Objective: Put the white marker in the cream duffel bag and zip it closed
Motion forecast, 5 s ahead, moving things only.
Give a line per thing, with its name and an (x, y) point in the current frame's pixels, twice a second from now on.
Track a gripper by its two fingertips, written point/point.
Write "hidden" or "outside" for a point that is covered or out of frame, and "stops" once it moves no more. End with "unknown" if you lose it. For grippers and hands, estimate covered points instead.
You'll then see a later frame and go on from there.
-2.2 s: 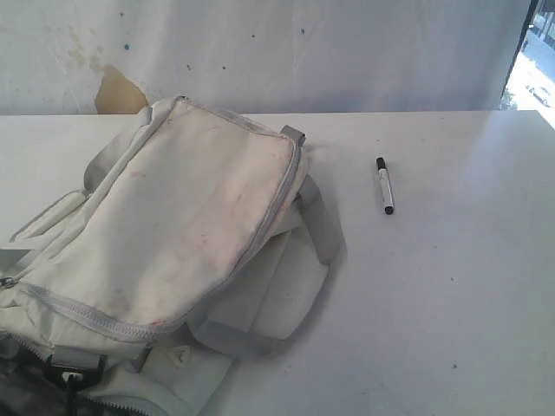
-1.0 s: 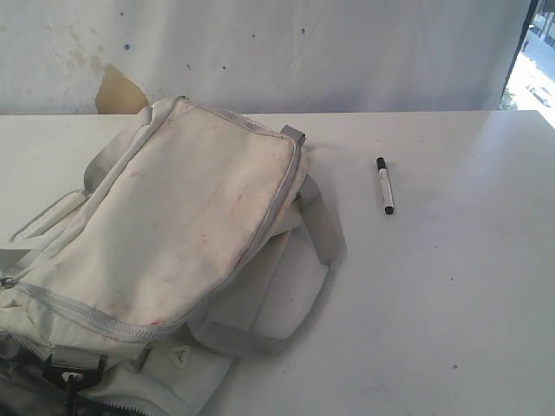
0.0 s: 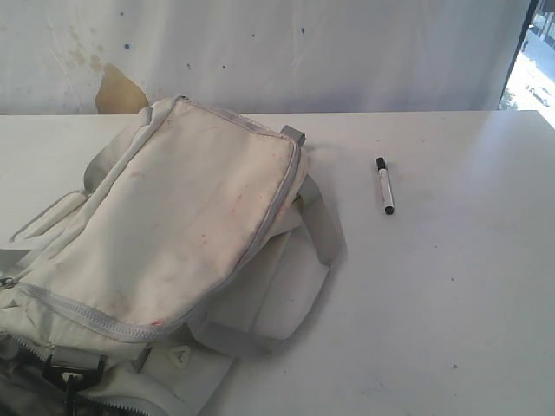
cream duffel bag: (154, 258) (154, 258) (154, 258) (154, 258) (153, 257) (147, 255) (142, 252) (140, 255) stops
robot's left gripper: outside outside (29, 221)/(92, 200) (78, 220)/(128, 194) (108, 216)/(110, 214) (88, 180)/(90, 178) (63, 171)/(64, 169) (70, 188)/(71, 187) (70, 188)/(71, 187) (70, 188)/(71, 187) (72, 194)/(73, 193)
robot's right gripper: outside (430, 219)/(467, 230) (326, 217)/(369, 232) (267, 213)/(308, 229) (249, 221)/(268, 231) (246, 186)/(250, 187) (233, 150)/(237, 151) (217, 150)/(254, 153) (160, 191)/(195, 174) (50, 260)/(72, 209) outside/(13, 243)

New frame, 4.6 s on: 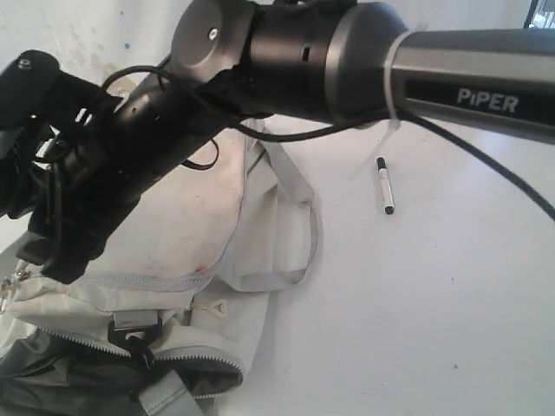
robot's left gripper: (71, 189)/(72, 188) (72, 195)/(74, 194) (72, 200)/(73, 199) (81, 199)/(82, 198) (80, 202)/(82, 201) (73, 219)/(107, 190) (46, 238)/(86, 196) (28, 239)/(56, 223) (14, 256)/(20, 270) (18, 287)/(30, 311) (37, 268)/(47, 299)
robot's right gripper: (27, 261)/(51, 207) outside/(5, 250) outside (7, 318)/(12, 293) (3, 306)/(4, 303) (3, 276)/(4, 275) (15, 277)/(16, 275) (43, 261)/(45, 260) (51, 257)/(53, 256) (51, 250)/(52, 249) (50, 245)/(51, 243)

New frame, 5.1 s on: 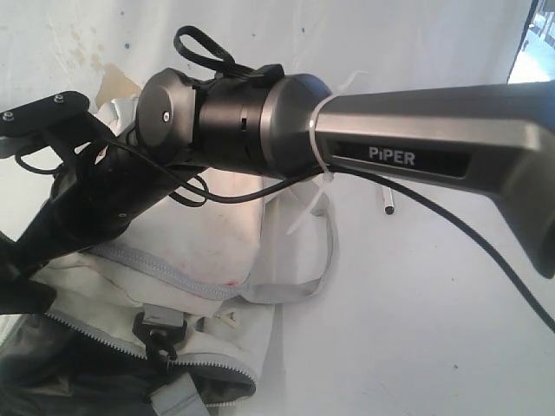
robot's left gripper: (50, 269)/(57, 305) (49, 294)/(50, 297) (42, 280)/(56, 302) (32, 287)/(47, 305) (45, 297)/(46, 298) (44, 296)/(46, 297) (42, 303)/(43, 303) (43, 295)/(45, 295) (40, 277)/(49, 278) (45, 234)/(71, 224) (70, 237)/(95, 240)
robot's right gripper: (50, 244)/(51, 243) (49, 244)/(51, 243) (48, 230)/(50, 230) (44, 214)/(45, 213) (66, 210)/(68, 210) (99, 202)/(101, 201) (106, 202)/(108, 201) (129, 194)/(131, 194) (111, 179)/(112, 179) (116, 189)/(117, 188) (111, 196)/(113, 195)

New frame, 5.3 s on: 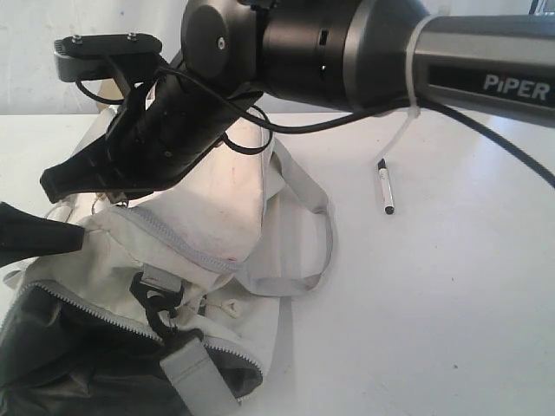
robot's left gripper: (75, 238)/(89, 239) (79, 250)/(81, 250) (67, 245)/(69, 244) (68, 234)/(70, 233) (68, 241)/(69, 240) (66, 252)/(67, 250) (66, 251)/(68, 249) (71, 232)/(72, 230) (55, 239)/(56, 237) (55, 229)/(56, 227) (66, 243)/(67, 243)
robot's right gripper: (110, 196)/(111, 196) (108, 205)/(110, 204) (101, 184)/(103, 184) (94, 165)/(95, 164) (103, 180)/(105, 179) (108, 182)/(110, 181) (123, 182)/(125, 181) (126, 169)/(127, 168) (123, 177)/(125, 176) (123, 171)/(125, 170) (102, 224)/(124, 213)

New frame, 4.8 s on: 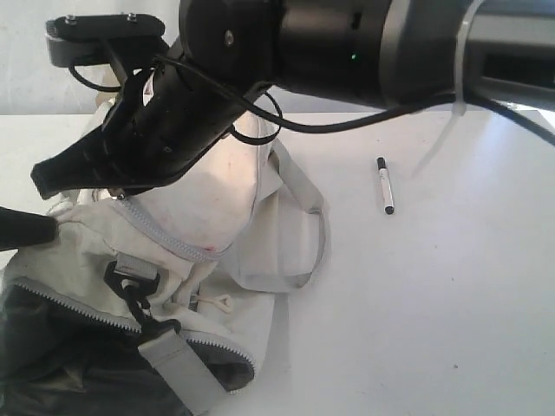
robot's left gripper: (56, 231)/(58, 231) (66, 265)/(67, 266) (87, 283)/(89, 285) (84, 284)/(85, 286) (84, 285)/(85, 288) stops
robot's right gripper: (113, 189)/(115, 188) (91, 226)/(121, 214) (103, 254)/(133, 242) (102, 269)/(129, 256) (118, 263)/(132, 255) (125, 229)/(125, 229) (119, 237)/(135, 230) (90, 264)/(140, 243) (106, 286)/(151, 266) (129, 284)/(132, 283) (132, 240)/(135, 239)

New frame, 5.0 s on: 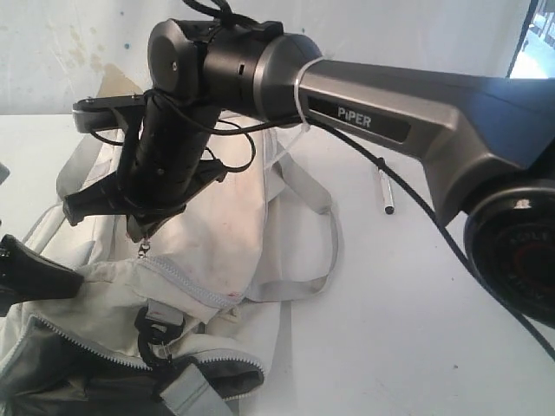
robot's left gripper: (80, 286)/(82, 288) (74, 284)/(77, 284) (71, 283)/(74, 283) (58, 276)/(60, 275) (58, 275)/(61, 274) (62, 273)/(64, 272) (64, 273)/(66, 273) (70, 246)/(96, 251) (110, 218)/(127, 245) (149, 214)/(169, 267) (160, 253)/(169, 281)
robot's right gripper: (132, 240)/(135, 239) (133, 213)/(136, 213) (149, 213)/(152, 212) (181, 221)/(184, 220) (230, 256)/(232, 255) (278, 258)/(280, 257) (290, 234)/(292, 232) (259, 238)/(261, 237) (254, 236)/(257, 235) (251, 237)/(254, 236) (247, 234)/(249, 233)

